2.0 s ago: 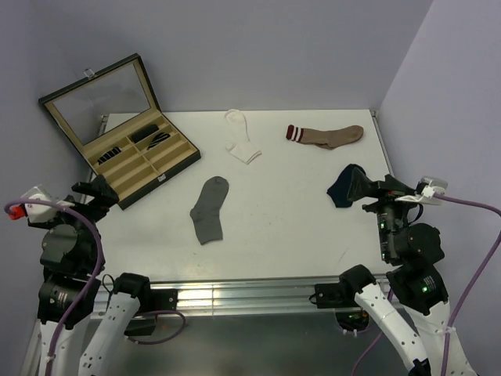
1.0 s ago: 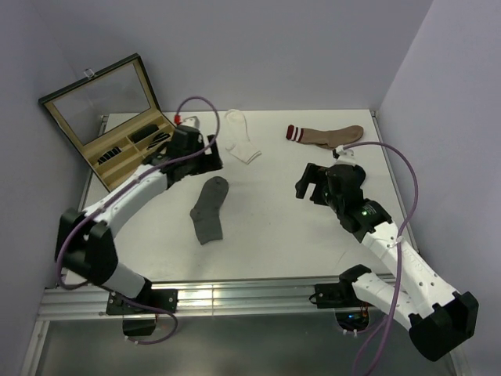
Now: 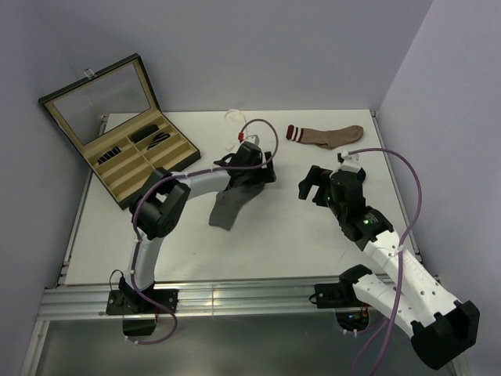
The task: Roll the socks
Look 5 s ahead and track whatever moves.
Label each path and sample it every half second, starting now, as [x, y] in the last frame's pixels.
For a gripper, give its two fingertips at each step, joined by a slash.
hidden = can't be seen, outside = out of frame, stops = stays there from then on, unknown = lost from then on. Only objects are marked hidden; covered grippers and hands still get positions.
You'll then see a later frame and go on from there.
grey sock: [236, 201] [244, 202] [245, 202] [245, 202] [245, 202] [246, 201] stops
robot's left gripper: [253, 181]/[275, 179] [259, 175]/[282, 171] [185, 173]/[206, 160] [148, 184]/[172, 169] [139, 189]/[163, 174] [138, 190]/[162, 175] [139, 191]/[163, 176] [154, 190]/[177, 177] [180, 207]/[202, 196] [195, 213]/[215, 200] [202, 217]/[219, 204]
robot's right gripper: [301, 184]/[326, 189] [296, 183]/[321, 185] [246, 210]/[262, 199] [220, 237]/[228, 224] [221, 233]/[226, 224] [225, 231]/[229, 222] [226, 229]/[231, 221] [229, 224]/[229, 224] [232, 218]/[232, 218] stops

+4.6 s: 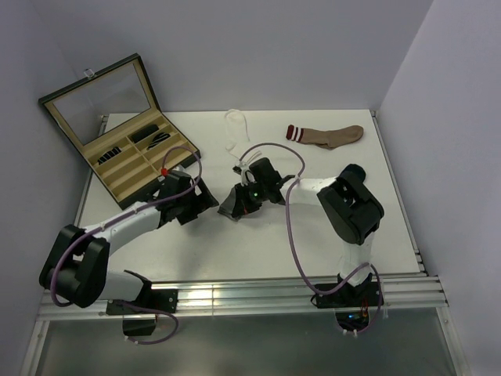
robot's left gripper: [197, 216]/[217, 203] [207, 216]/[222, 204] [215, 214]/[224, 205] [218, 210]/[219, 208] stops

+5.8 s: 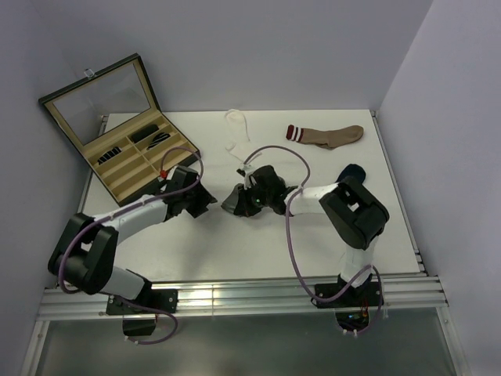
robot's left gripper: [207, 208]/[215, 200] [213, 213]/[214, 212] [222, 215]/[223, 214] [226, 209]/[227, 208] [229, 204]/[230, 204] stops
robot's right gripper: [235, 213]/[235, 213] [235, 215]/[235, 215] [235, 214]/[235, 214] [235, 213]/[235, 213] [235, 212]/[235, 212] [234, 212]/[234, 212] [235, 209]/[240, 209] [241, 201]/[243, 201] [240, 208]/[241, 208] [240, 204]/[241, 204] [236, 209]/[237, 209]

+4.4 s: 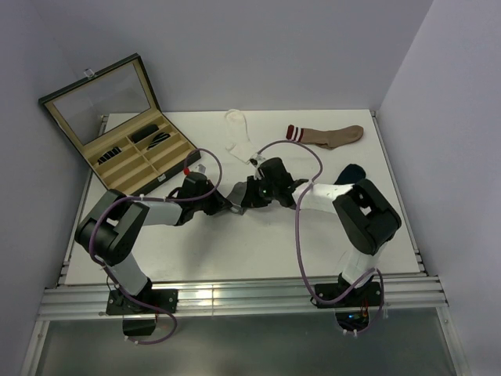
robot's left gripper: [230, 204]/[231, 204] [231, 204]/[231, 204] [231, 204]/[231, 204] [231, 204]/[231, 203] [231, 204]/[231, 204] [231, 204]/[231, 204] [231, 204]/[231, 204] [228, 202]/[233, 199] [220, 204]/[227, 199] [220, 210]/[224, 207] [223, 206]/[227, 203]
robot's right gripper: [242, 205]/[242, 205] [235, 208]/[236, 208] [241, 208]/[242, 208] [238, 207]/[241, 205] [233, 209]/[239, 204] [234, 214]/[239, 209] [237, 211]/[239, 209] stops

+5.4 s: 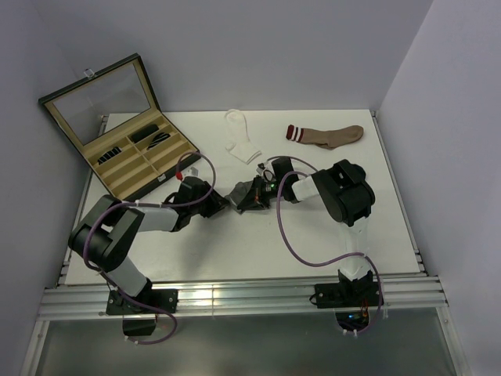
robot's left gripper: [224, 206]/[229, 202] [224, 206]/[228, 202] [225, 204]/[229, 200] [227, 201]/[230, 198] [228, 200]/[228, 200] [224, 200]/[224, 200] [222, 202]/[222, 202] [223, 202]/[223, 202] [222, 202]/[223, 201] [206, 208]/[217, 198] [216, 210]/[228, 199]
robot's right gripper: [238, 207]/[238, 207] [238, 208]/[238, 208] [239, 208]/[239, 208] [239, 208]/[239, 208] [240, 205]/[243, 206] [234, 205]/[240, 201] [230, 210]/[235, 205] [229, 216]/[233, 211] [231, 211]/[231, 211] [236, 212]/[236, 212] [236, 214]/[236, 214]

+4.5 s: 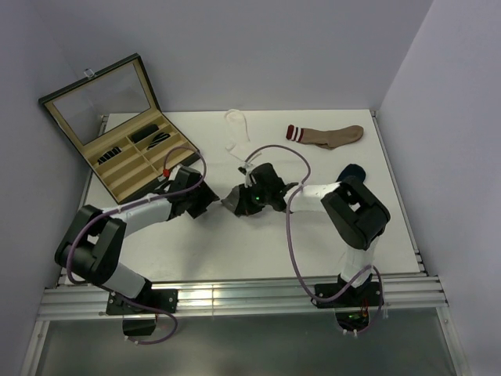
grey sock: [251, 195] [253, 197] [254, 197] [255, 196] [254, 197] [254, 197] [254, 197] [255, 197] [256, 198] [259, 200] [260, 201]
robot's left gripper: [206, 209]/[218, 198] [217, 211]/[228, 200] [224, 206]/[232, 199] [229, 203]/[229, 203] [225, 202]/[226, 202] [225, 204]/[225, 204] [225, 204]/[225, 204] [225, 204]/[225, 203] [216, 210]/[229, 200] [221, 209]/[234, 197] [228, 211]/[239, 203]
robot's right gripper: [236, 212]/[236, 212] [237, 214]/[237, 214] [238, 213]/[238, 213] [241, 212]/[242, 212] [235, 207]/[243, 205] [232, 211]/[239, 206] [229, 217]/[236, 211] [233, 212]/[233, 212] [239, 211]/[239, 211] [244, 215]/[244, 215] [245, 216]/[245, 216]

